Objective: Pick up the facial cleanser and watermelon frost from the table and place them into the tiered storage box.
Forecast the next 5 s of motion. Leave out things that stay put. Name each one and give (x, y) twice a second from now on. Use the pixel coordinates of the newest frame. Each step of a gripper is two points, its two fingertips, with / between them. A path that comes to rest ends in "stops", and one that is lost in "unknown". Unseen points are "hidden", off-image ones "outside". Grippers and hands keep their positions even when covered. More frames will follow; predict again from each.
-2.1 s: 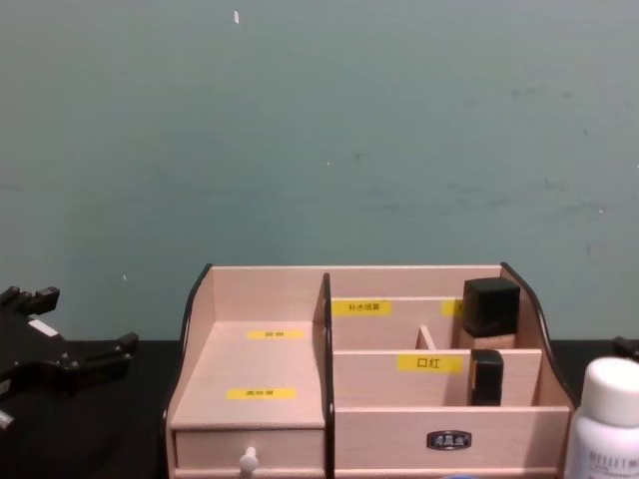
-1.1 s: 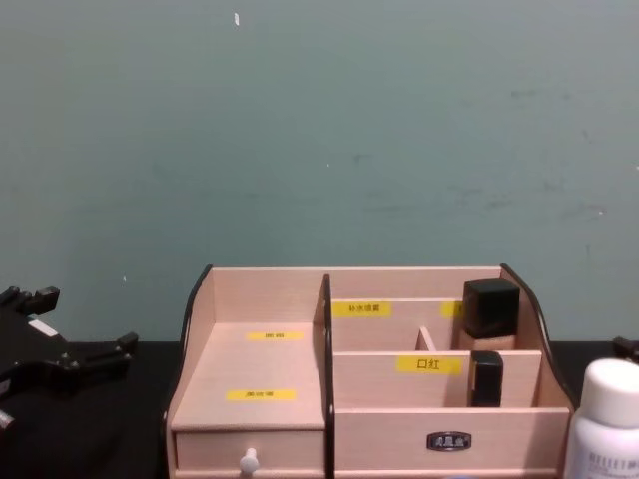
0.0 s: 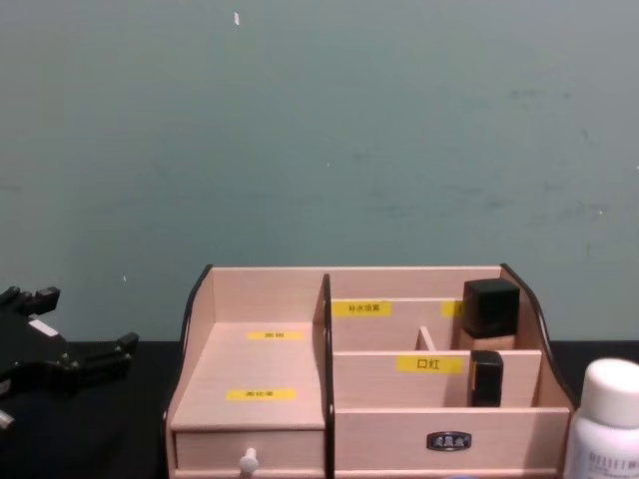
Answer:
robot's right gripper: outside outside outside outside outside outside outside outside (568, 466)/(635, 415) (562, 462)/(628, 410) (570, 453)/(619, 415)

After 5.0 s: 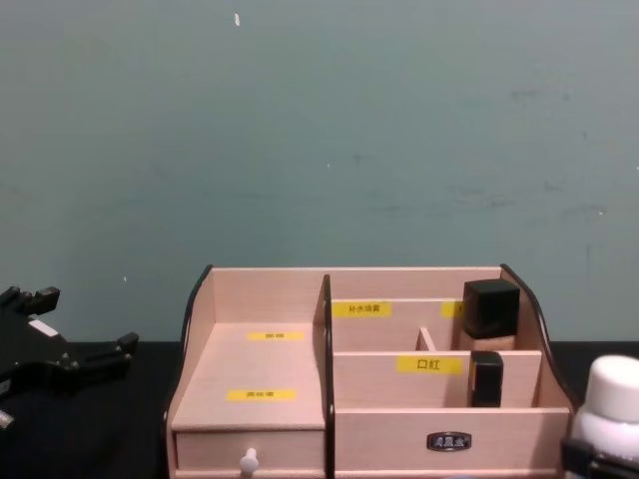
white spray bottle: (608, 462) (612, 458) (606, 422) (561, 338) (479, 270) (419, 243) (394, 237) (392, 251) (387, 277) (386, 307) (386, 310)
robot's right gripper: (570, 453)/(619, 415) (575, 450)/(616, 418) (579, 412)/(621, 381) (529, 300)/(571, 270) (434, 233)/(478, 210) (383, 221)/(427, 202) (361, 212)/(405, 194) (359, 225)/(402, 207) (356, 255)/(397, 237) (355, 286)/(396, 266) (354, 285)/(398, 265)

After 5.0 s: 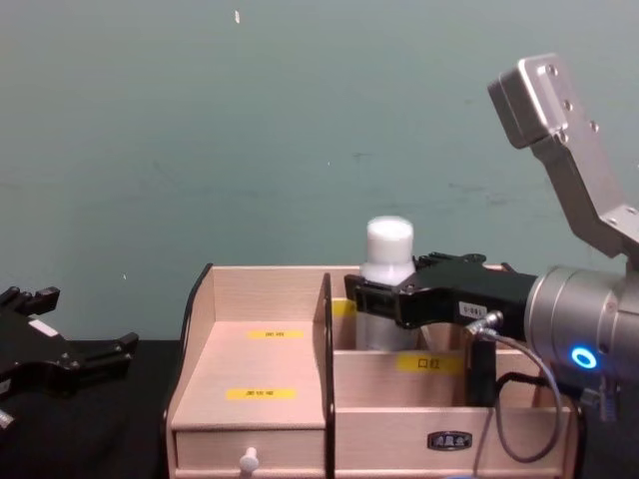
robot's right gripper: (354, 285)/(398, 265) (345, 286)/(412, 255) (375, 239)/(444, 206) (455, 263)/(534, 224) (492, 428)/(586, 379) outside/(597, 474) outside outside outside outside outside

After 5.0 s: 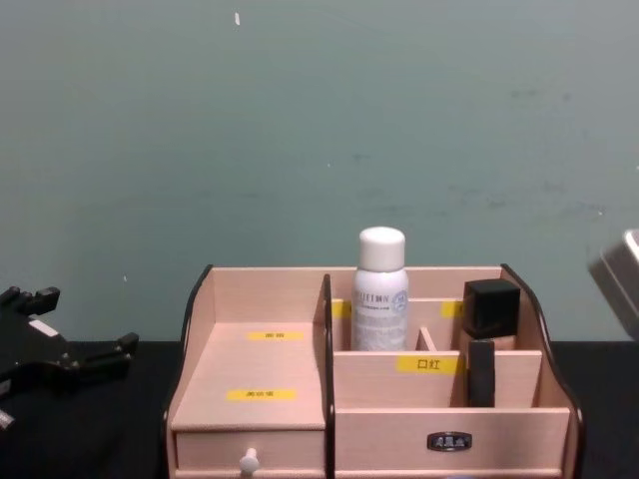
clear jar with blue lid: (457, 477) (457, 477) (457, 477) (449, 477) (395, 443) (330, 399) (283, 368) (275, 359) (269, 357) (275, 356) (275, 358)
robot's right gripper: outside outside outside outside outside/(440, 447) (285, 374)/(354, 344) (248, 351)/(315, 327) (242, 341)/(306, 320) (237, 339)/(300, 319) (243, 338)/(305, 317) (231, 339)/(316, 311)

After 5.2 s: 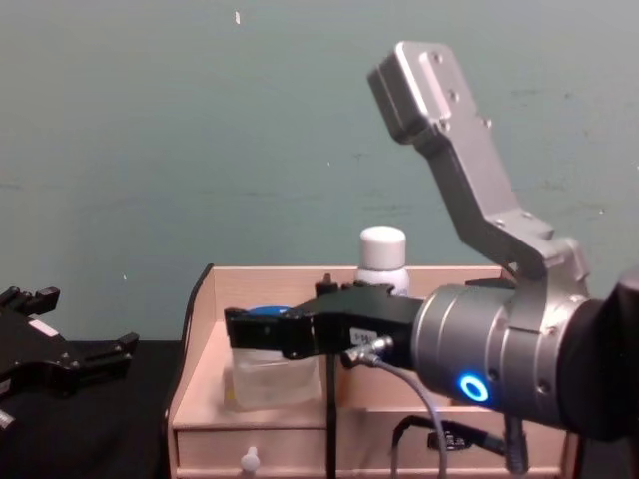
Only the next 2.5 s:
robot's right gripper: (235, 320)/(321, 292) (323, 226)/(415, 198) (465, 180)/(560, 164) (545, 227)/outside (551, 289)/outside (552, 283)/outside

